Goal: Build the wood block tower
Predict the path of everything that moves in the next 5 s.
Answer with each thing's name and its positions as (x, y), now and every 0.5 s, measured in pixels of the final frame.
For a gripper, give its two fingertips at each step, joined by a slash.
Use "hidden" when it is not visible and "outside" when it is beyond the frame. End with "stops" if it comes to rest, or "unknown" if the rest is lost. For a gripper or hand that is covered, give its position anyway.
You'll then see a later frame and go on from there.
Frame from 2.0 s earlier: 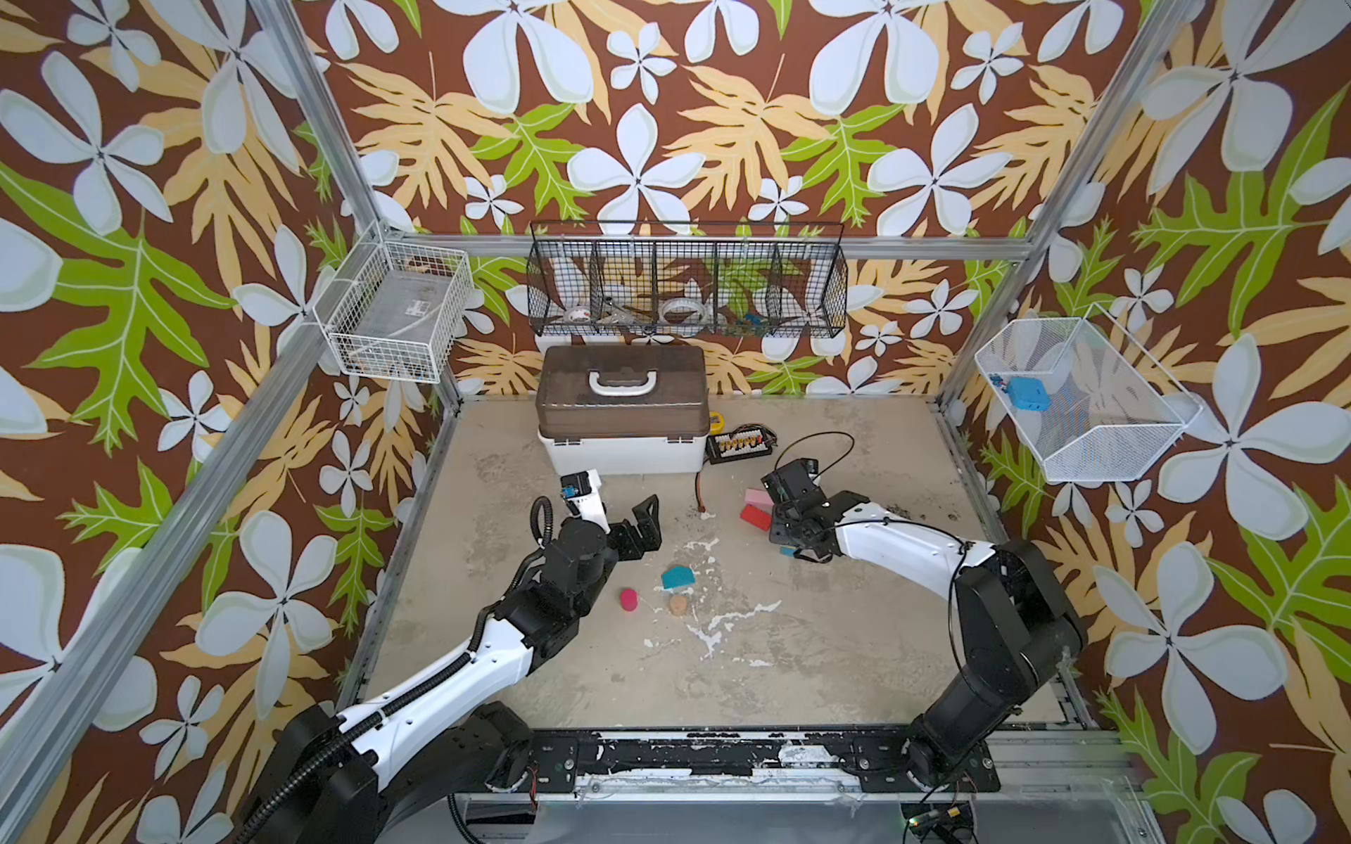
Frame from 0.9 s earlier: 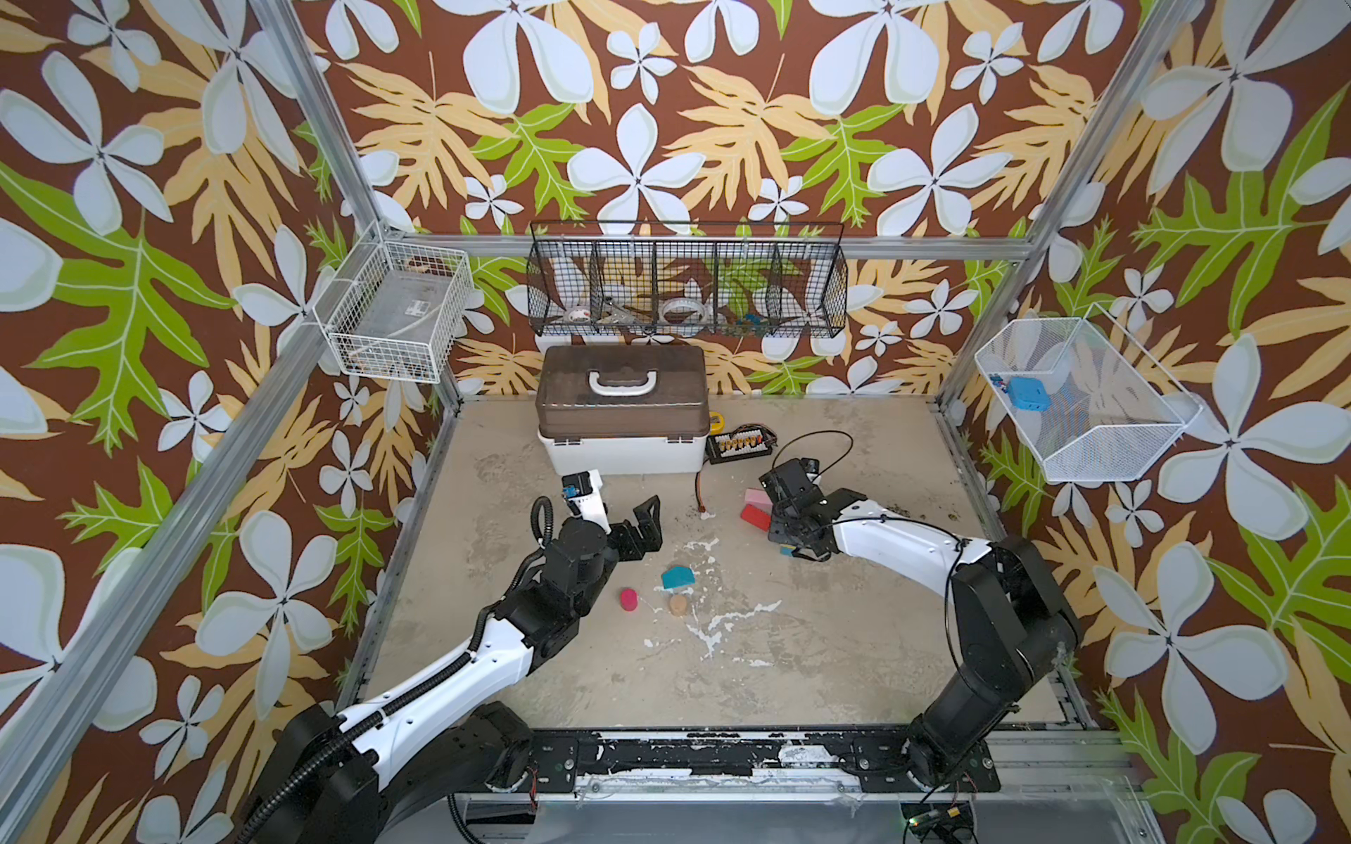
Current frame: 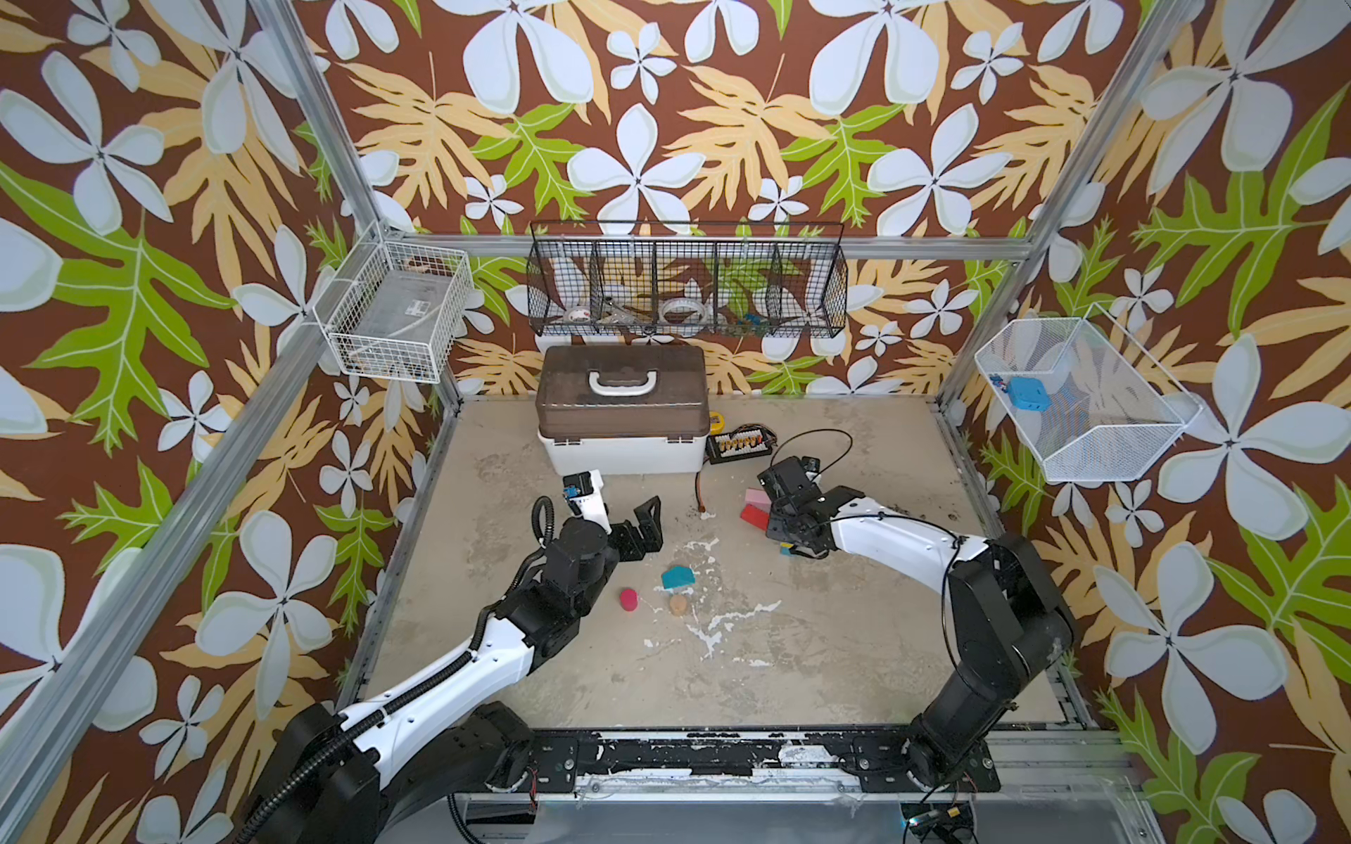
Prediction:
robot's left gripper: (608, 507)/(658, 501) (625, 509)/(674, 505) (704, 522)/(750, 531) (732, 527)/(775, 532) (736, 529)/(778, 535) (740, 532)/(782, 538) (742, 535)/(783, 541) (742, 535)/(783, 542) (744, 536)/(784, 542) (738, 535)/(779, 541) (665, 506)/(714, 506)
robot's right gripper: (782, 523)/(803, 527) (786, 516)/(818, 522) (844, 530)/(880, 545) (884, 522)/(917, 542) (875, 517)/(907, 535) (873, 517)/(904, 534) (873, 518)/(904, 536) (871, 518)/(902, 536) (870, 519)/(901, 536) (869, 519)/(900, 536) (795, 523)/(829, 525)

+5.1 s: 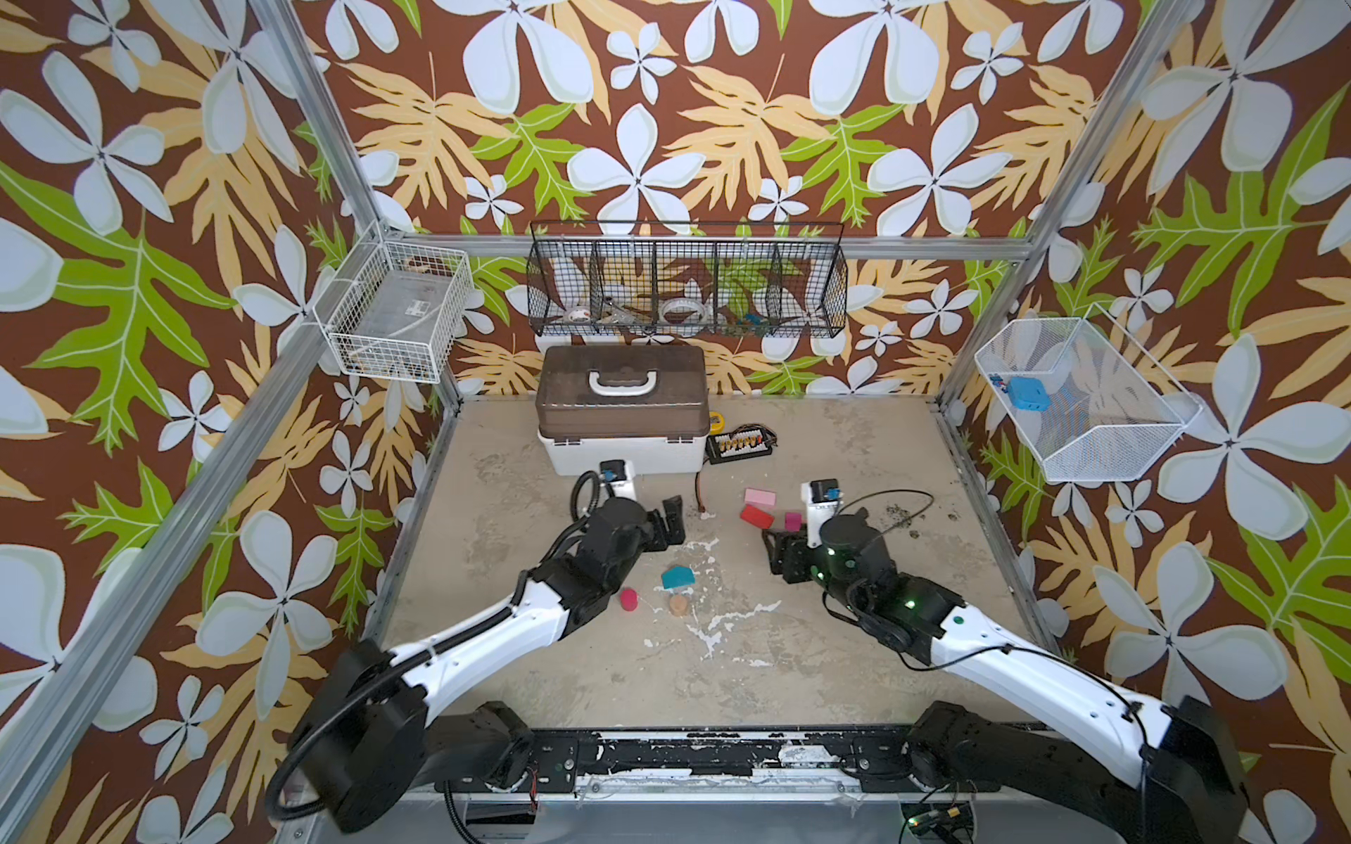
robot's left gripper: (628, 506)/(681, 501) (551, 514)/(602, 495) (534, 513)/(579, 487) (541, 511)/(586, 485) stops
robot's right gripper: (763, 531)/(799, 527) (685, 557)/(716, 544) (700, 526)/(731, 517) (723, 508)/(759, 502) (726, 514)/(761, 506) (726, 527)/(757, 520) (728, 524)/(758, 518) (731, 525)/(752, 521) (736, 524)/(746, 522) (749, 491)/(761, 491) (824, 500)/(836, 503)

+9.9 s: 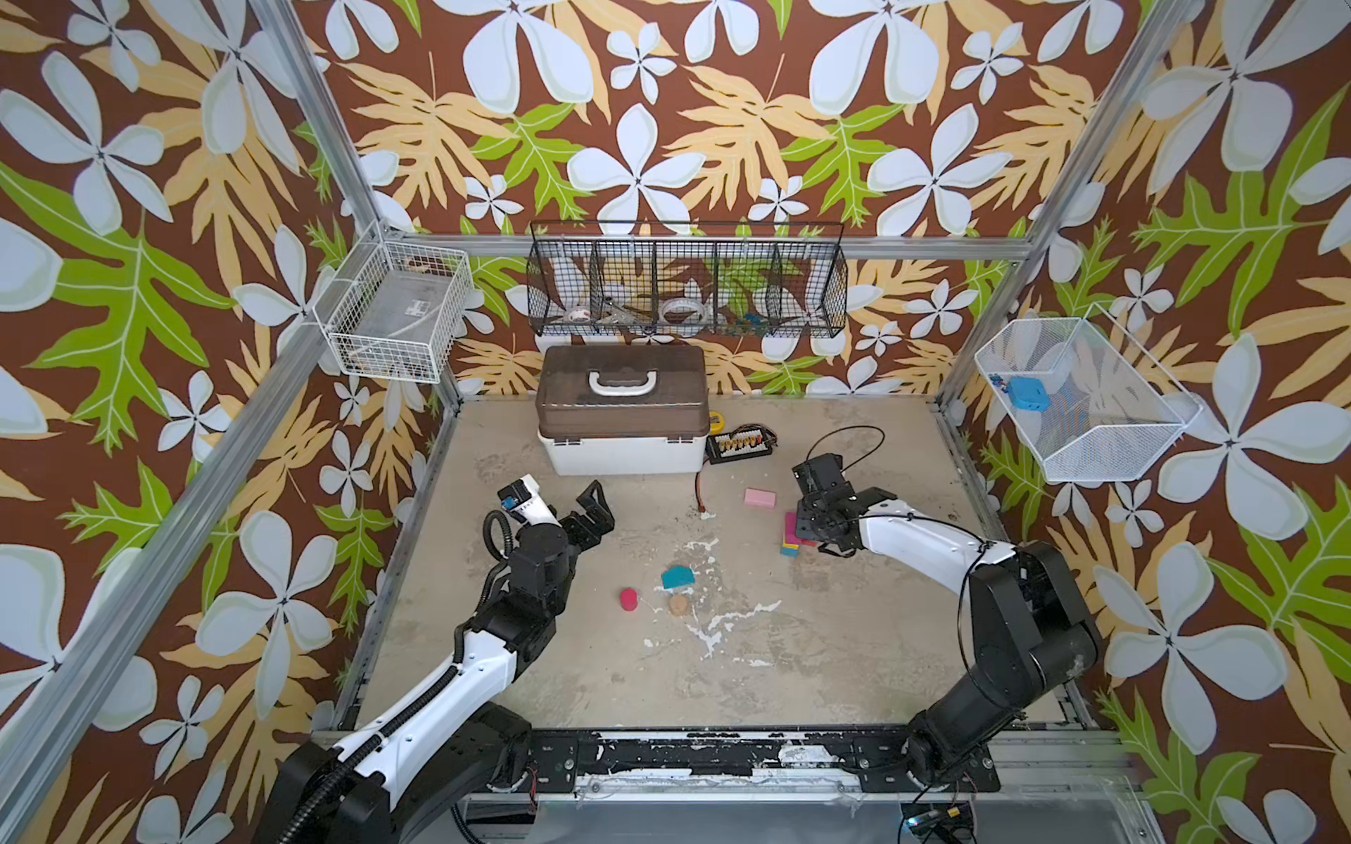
light pink block: (760, 498) (760, 498) hidden hidden (759, 498) (758, 500) hidden hidden hidden hidden (739, 517)
robot's right gripper: (811, 521)/(829, 523) (808, 496)/(834, 501) (706, 489)/(751, 484) (699, 472)/(746, 466) (713, 491)/(758, 485) (717, 503)/(761, 497) (719, 516)/(754, 510) (730, 525)/(751, 522) (725, 533)/(748, 528) (704, 553)/(732, 544) (665, 599)/(693, 585)

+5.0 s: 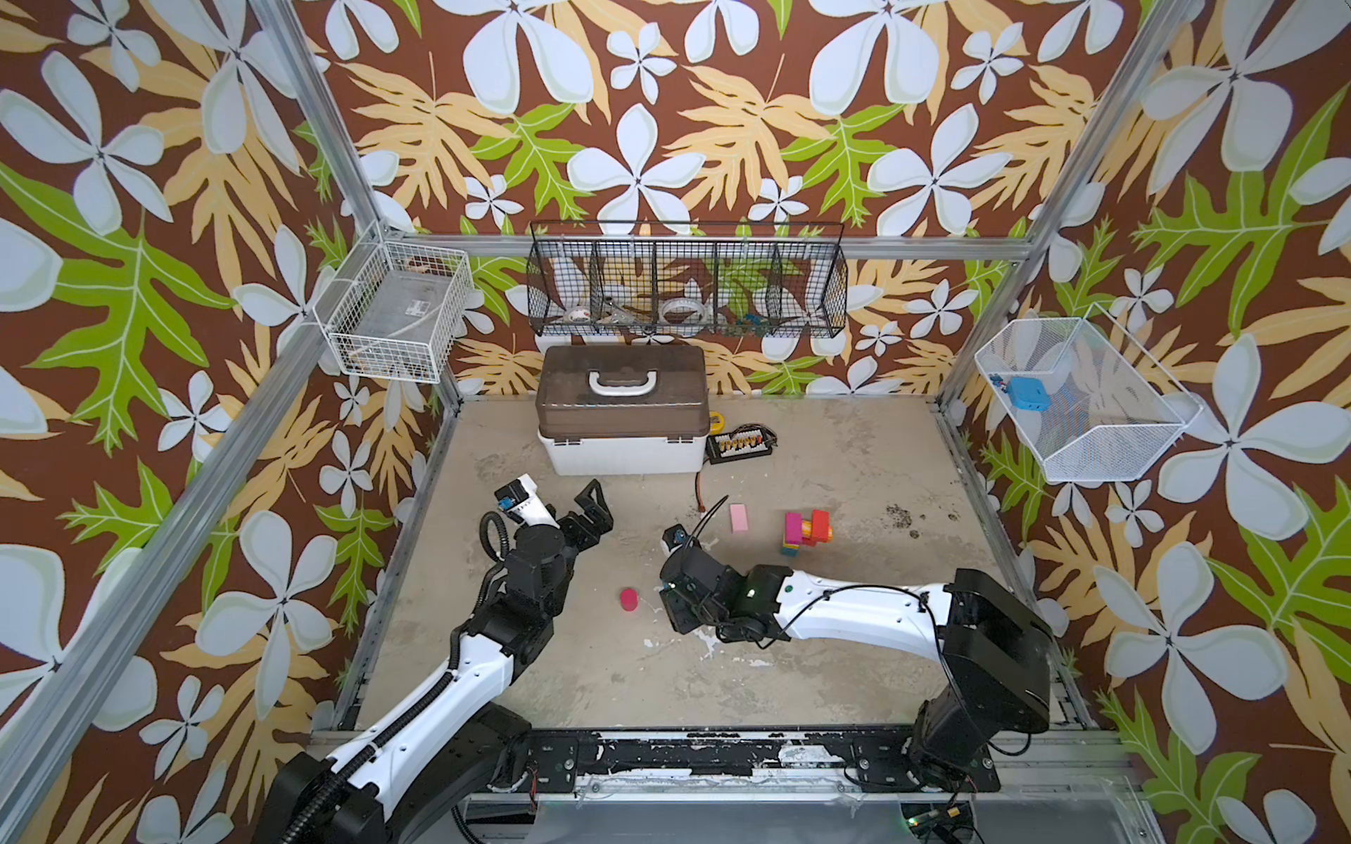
robot's left gripper: (552, 506)/(596, 483) (553, 506)/(597, 483) (553, 507)/(597, 484) (555, 506)/(599, 483) (595, 521)/(633, 505) (638, 525)/(673, 518) stops
robot's right gripper: (665, 599)/(692, 585) (662, 613)/(689, 598) (667, 610)/(689, 598) (672, 605)/(683, 599) (721, 539)/(733, 535) (809, 514)/(821, 513) stops

